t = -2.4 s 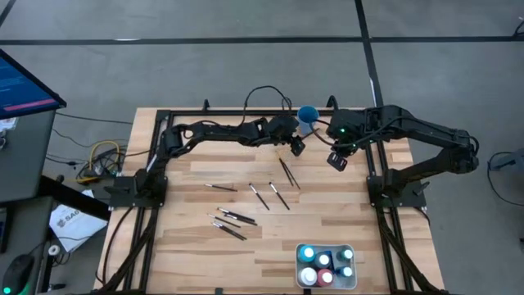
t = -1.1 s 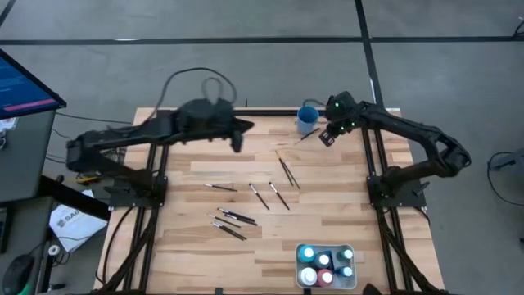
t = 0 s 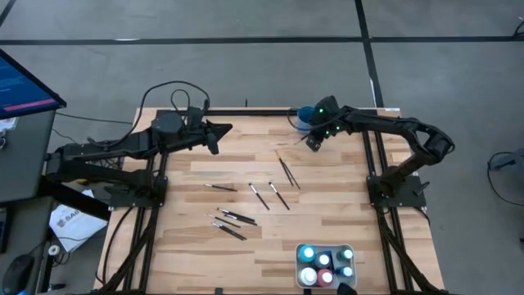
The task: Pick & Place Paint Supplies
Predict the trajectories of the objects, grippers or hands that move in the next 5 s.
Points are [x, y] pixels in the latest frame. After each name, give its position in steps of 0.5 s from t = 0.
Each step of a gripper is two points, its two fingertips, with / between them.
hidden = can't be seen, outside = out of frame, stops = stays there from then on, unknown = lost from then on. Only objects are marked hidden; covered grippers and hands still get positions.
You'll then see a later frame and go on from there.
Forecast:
long paintbrush with yellow bristles: [284, 168] [284, 168] [284, 168] [284, 168] [284, 168] [284, 168] [284, 168] [284, 168] [279, 171] [273, 175] [276, 175]
thin black paintbrush: [291, 174] [291, 174] [291, 174] [291, 174] [291, 174] [291, 174] [291, 174] [291, 174] [294, 174] [298, 174] [288, 158]
robot's left gripper: [232, 125]/[232, 125] [233, 128]/[234, 128] [234, 131]/[234, 131] [235, 132]/[235, 132] [235, 134]/[235, 134] stops
robot's right gripper: [307, 138]/[309, 134] [294, 145]/[297, 141] [294, 143]/[298, 140] [296, 149]/[300, 146] [293, 165]/[296, 161] [287, 175]/[289, 170] [286, 167]/[289, 163] [286, 167]/[289, 163] [286, 172]/[289, 168] [290, 172]/[290, 172] [281, 149]/[281, 149]

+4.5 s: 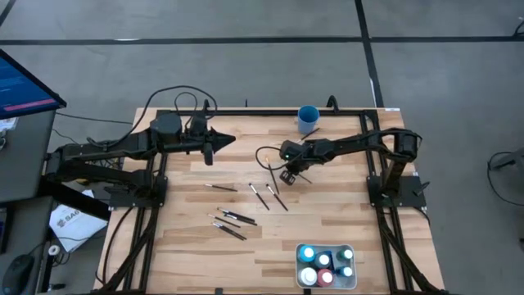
long paintbrush with yellow bristles: [273, 175] [276, 175] [280, 174] [285, 172] [290, 171] [296, 171] [301, 171] [307, 171] [311, 172] [316, 173] [320, 174]
thin black paintbrush: [298, 174] [288, 158] [280, 136] [299, 107] [306, 102] [307, 104] [307, 105] [307, 105] [306, 110] [305, 117] [305, 119]
robot's right gripper: [290, 172]/[290, 172] [281, 149]/[281, 149] [274, 127]/[274, 127] [297, 92]/[297, 92] [304, 94]/[304, 94] [305, 96]/[305, 96] [305, 97]/[305, 97] [305, 97]/[306, 97] [306, 96]/[308, 94] [327, 142]/[330, 141] [319, 161]/[328, 158]

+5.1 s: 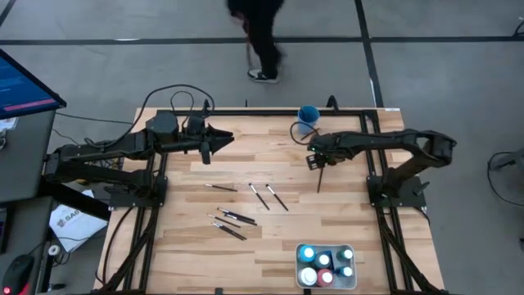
long paintbrush with yellow bristles: [321, 174] [321, 175] [303, 179] [286, 184] [269, 188] [272, 193] [271, 193] [271, 193] [273, 184] [275, 172] [280, 161]
black paintbrush with silver ferrule: [277, 197] [277, 197] [277, 198] [277, 198] [277, 198] [277, 198] [277, 198] [277, 198] [288, 183] [303, 164] [311, 152]
robot's left gripper: [233, 134]/[234, 138] [234, 137]/[235, 141] [234, 137]/[235, 141] [233, 137]/[234, 141] [239, 153]/[242, 156] [255, 176]/[256, 183] [257, 184]/[256, 190] [257, 180]/[256, 186] [255, 187]/[255, 189] [256, 184]/[256, 184] [259, 172]/[259, 172]
robot's right gripper: [320, 162]/[329, 159] [320, 169]/[323, 168] [315, 163]/[316, 163] [306, 126]/[306, 126] [309, 147]/[310, 146] [309, 154]/[313, 152] [309, 155]/[312, 153] [308, 157]/[312, 154] [306, 157]/[310, 154] [305, 160]/[308, 157] [302, 156]/[308, 150]

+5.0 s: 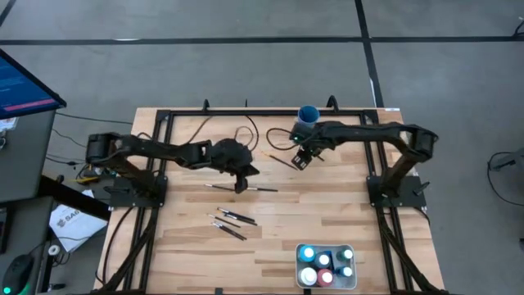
long paintbrush with yellow bristles: [280, 161] [292, 157] [305, 152] [281, 148] [272, 141] [272, 136] [270, 134] stops
black paintbrush with silver ferrule: [311, 152] [310, 155] [309, 158] [298, 153] [296, 123] [300, 104] [304, 108] [307, 116] stops
robot's left gripper: [259, 172]/[259, 172] [254, 157]/[254, 157] [253, 158]/[253, 158] [252, 159]/[252, 159] [252, 160]/[252, 160] [252, 160]/[252, 160] [252, 159]/[252, 160] [252, 159]/[252, 159] [252, 155]/[253, 158] [277, 151]/[279, 156] [295, 138]/[298, 142]
robot's right gripper: [302, 156]/[308, 150] [310, 156]/[314, 150] [312, 164]/[313, 163] [303, 165]/[303, 165] [295, 129]/[295, 129] [307, 105]/[307, 105] [306, 110]/[306, 110] [308, 113]/[308, 113] [320, 122]/[325, 116] [323, 129]/[328, 124] [326, 140]/[329, 136]

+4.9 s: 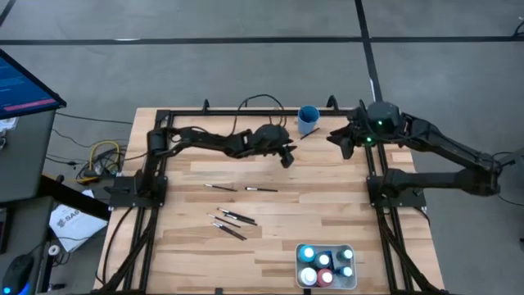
long paintbrush with yellow bristles: [268, 131] hidden hidden [268, 131] [268, 131] [268, 131] [268, 131] [268, 131] [269, 134] [270, 138] [271, 144]
robot's left gripper: [293, 141]/[296, 146] [294, 136]/[298, 139] [287, 135]/[287, 135] [265, 130]/[265, 130] [264, 126]/[267, 128] [259, 132]/[263, 135] [256, 138]/[259, 142] [255, 140]/[258, 142] [254, 146]/[254, 146] [259, 152]/[259, 152] [265, 153]/[265, 153]

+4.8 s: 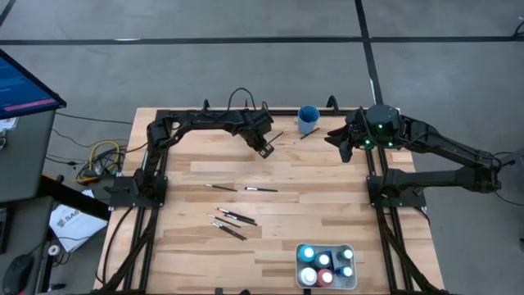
long paintbrush with yellow bristles: [270, 141] [273, 149] [277, 151] [280, 151] [284, 151] [281, 147] [276, 143] [270, 139] [268, 137] [270, 140] [280, 138]
small fine-tipped paintbrush: [307, 136] [307, 136] [309, 138] [312, 140] [315, 143] [316, 144] [317, 144] [317, 144] hidden hidden [310, 136]
robot's left gripper: [263, 149]/[263, 149] [267, 154]/[267, 154] [266, 160]/[266, 160] [273, 168]/[273, 168] [274, 157]/[274, 157] [280, 163]/[280, 163] [276, 162]/[276, 162] [259, 151]/[259, 151] [256, 150]/[256, 150] [256, 152]/[256, 152] [269, 150]/[269, 150]
robot's right gripper: [324, 139]/[327, 134] [324, 141]/[326, 136] [324, 141]/[326, 137] [323, 145]/[325, 140] [326, 143]/[329, 139] [327, 143]/[330, 139] [333, 135]/[340, 133] [326, 144]/[334, 144] [316, 145]/[324, 145] [314, 145]/[322, 145] [303, 131]/[309, 129]

